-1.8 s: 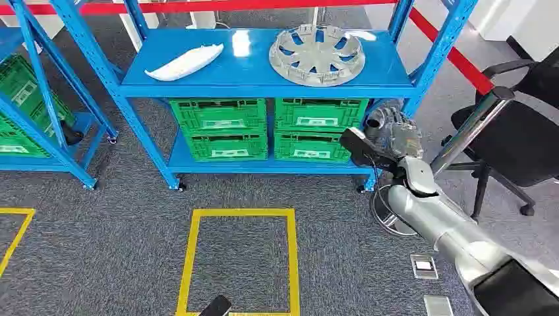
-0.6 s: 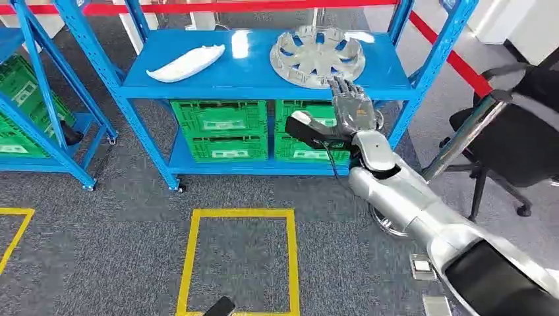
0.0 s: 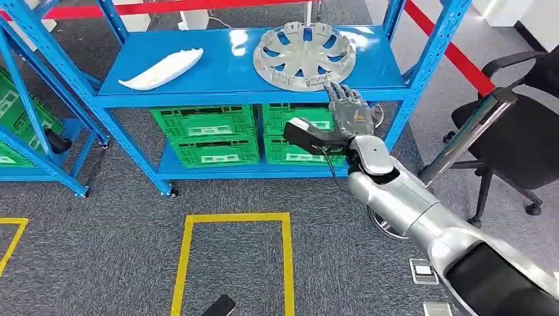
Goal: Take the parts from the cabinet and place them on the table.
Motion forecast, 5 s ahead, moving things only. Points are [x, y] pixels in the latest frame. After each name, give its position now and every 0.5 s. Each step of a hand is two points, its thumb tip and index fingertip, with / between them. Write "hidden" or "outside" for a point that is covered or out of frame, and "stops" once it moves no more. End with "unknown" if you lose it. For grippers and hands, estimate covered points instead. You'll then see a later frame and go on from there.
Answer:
gray plastic wheel cover: [305, 57] [313, 68] [305, 74] [315, 81] [310, 86] [314, 94] [318, 104] [332, 117] [328, 125] stops
right five-fingered robot hand: [314, 125]/[328, 84] [313, 128]/[324, 91] [312, 130]/[323, 94] [310, 131]/[320, 96] [308, 132]/[318, 96] [310, 132]/[320, 97] [313, 133]/[323, 100] [316, 135]/[327, 101] [323, 140]/[335, 104] [331, 148]/[343, 114] [338, 157]/[350, 125]

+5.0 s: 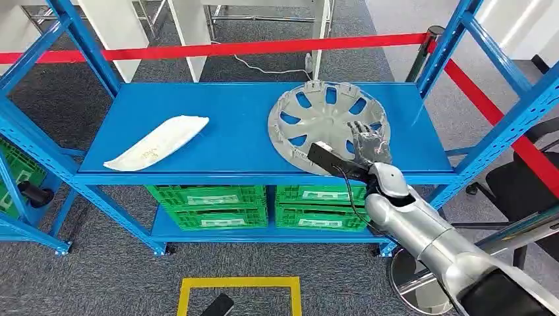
gray plastic wheel cover: [328, 128] [328, 128] [328, 128] [328, 128] [328, 128] [330, 129] [336, 132] [336, 132] [338, 124] [330, 93] [303, 66]
right five-fingered robot hand: [338, 157]/[350, 125] [341, 163]/[352, 132] [344, 168]/[354, 140] [348, 174]/[356, 148] [348, 173]/[356, 147] [349, 173]/[356, 148] [350, 172]/[355, 154] [350, 171]/[355, 153] [351, 161]/[354, 142] [348, 128]/[349, 108] [336, 102]/[335, 81]

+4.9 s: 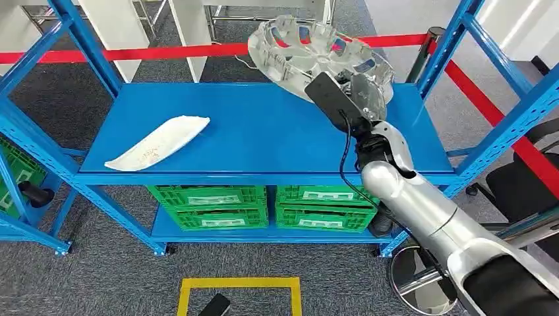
gray plastic wheel cover: [321, 64] [234, 74] [147, 85] [93, 95] [89, 107] [87, 115] [85, 118] [84, 122] [84, 126] [92, 125] [97, 127]
right five-fingered robot hand: [344, 99]/[344, 77] [301, 117]/[297, 95] [258, 136]/[251, 114] [231, 151]/[222, 130] [229, 161]/[219, 143] [227, 169]/[218, 153] [226, 172]/[217, 157] [224, 175]/[214, 159] [223, 178]/[212, 163] stops

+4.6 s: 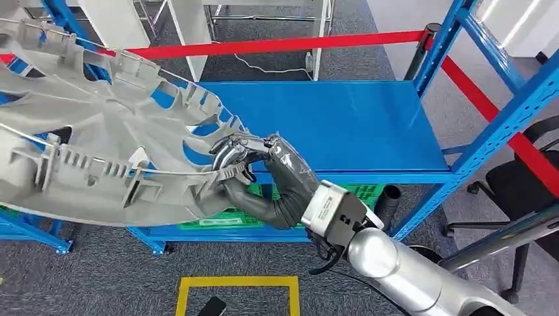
gray plastic wheel cover: [93, 125] [98, 128] [102, 131] [107, 134] [114, 130] [131, 135] [138, 137] [146, 138] [153, 140] [154, 145] [155, 149]
right five-fingered robot hand: [224, 179]/[216, 164] [224, 180]/[215, 165] [224, 182]/[215, 166] [224, 183]/[214, 168] [231, 183]/[223, 168] [239, 186]/[231, 170] [243, 187]/[235, 172] [246, 188]/[239, 173] [249, 189]/[243, 175] [248, 193]/[242, 178] [248, 195]/[241, 181]

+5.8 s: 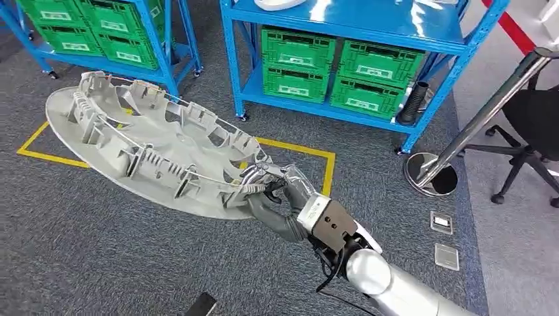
gray plastic wheel cover: [160, 148] [160, 150] [171, 155] [174, 151] [181, 150] [185, 153] [186, 152] [187, 154] stops
right five-fingered robot hand: [249, 196]/[244, 181] [246, 197]/[240, 183] [253, 201]/[248, 186] [252, 198]/[246, 184] [258, 198]/[252, 183] stops

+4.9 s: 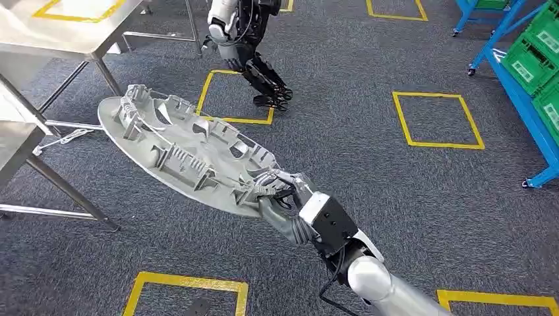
gray plastic wheel cover: [190, 153] [196, 151] [191, 150] [197, 150] [198, 150] [201, 150] [200, 148] [201, 146] [202, 147] stops

